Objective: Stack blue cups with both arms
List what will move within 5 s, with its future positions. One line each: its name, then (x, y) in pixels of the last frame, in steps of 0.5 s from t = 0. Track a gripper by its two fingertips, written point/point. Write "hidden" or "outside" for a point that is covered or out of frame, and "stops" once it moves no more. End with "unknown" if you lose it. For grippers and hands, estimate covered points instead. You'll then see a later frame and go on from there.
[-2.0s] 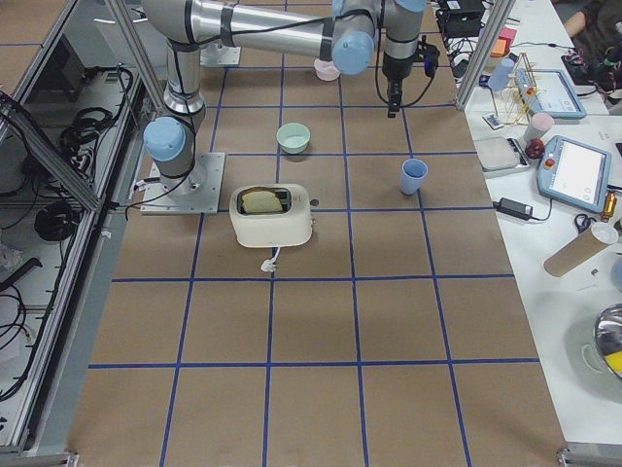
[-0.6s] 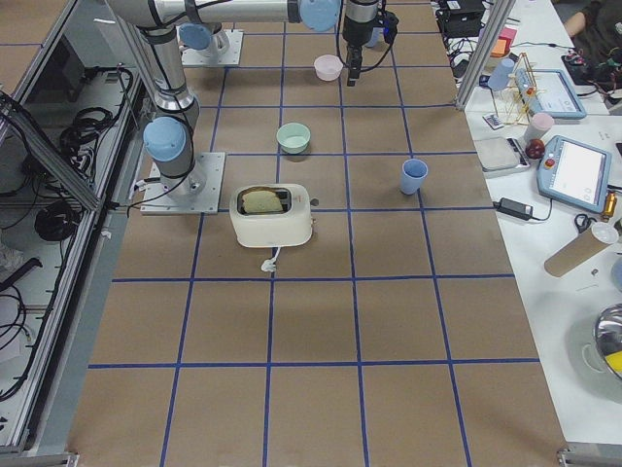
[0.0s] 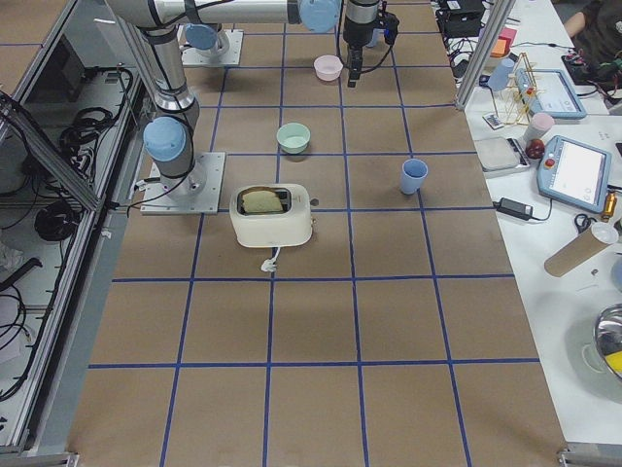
blue cup: (371, 35) (371, 36) (371, 38) (366, 51) (360, 69) (353, 88) (352, 93) stops
black robot gripper: (352, 88)/(353, 81) (351, 88)/(352, 81) (351, 88)/(352, 81) (352, 90)/(353, 83) (353, 92)/(354, 85) (355, 95)/(356, 88) (357, 98)/(358, 91) (359, 102)/(360, 95) (386, 120)/(387, 113) (425, 148)/(426, 140) (429, 170)/(429, 162)

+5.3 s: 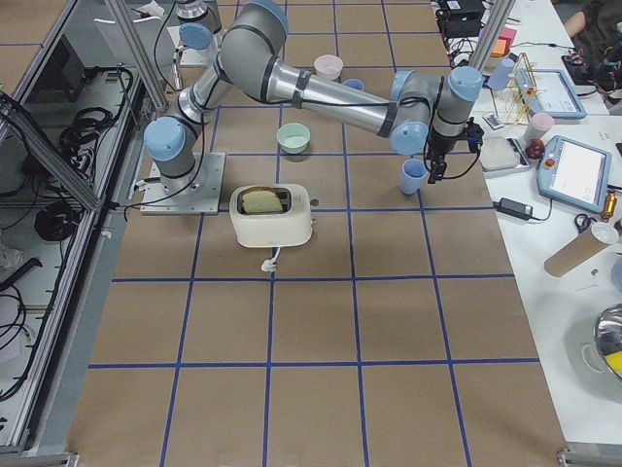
blue cup: (413, 176) (413, 176) (413, 176) (412, 176) (399, 148) (383, 115) (367, 82) (359, 72) (355, 71) (354, 77) (353, 85)
black robot gripper: (431, 183)/(431, 174) (424, 187)/(423, 178) (418, 186)/(418, 177) (413, 184)/(413, 175) (399, 153)/(399, 145) (384, 118)/(384, 110) (368, 83)/(368, 75) (360, 73)/(360, 66) (356, 72)/(356, 65) (355, 78)/(355, 71) (354, 85)/(354, 78)

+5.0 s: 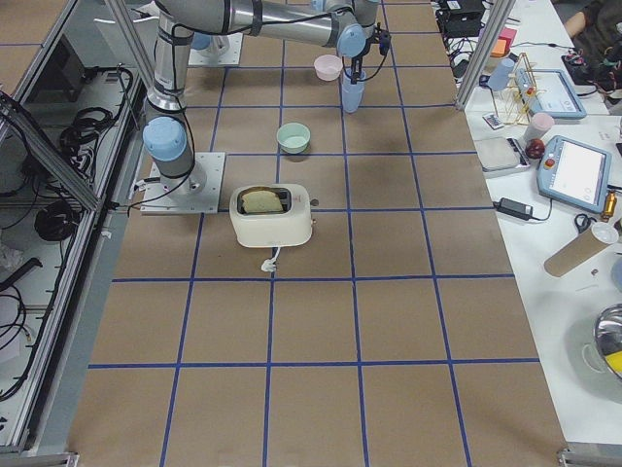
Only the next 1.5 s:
black robot gripper: (354, 85)/(354, 78) (358, 84)/(358, 77) (362, 83)/(363, 76) (365, 82)/(366, 75)

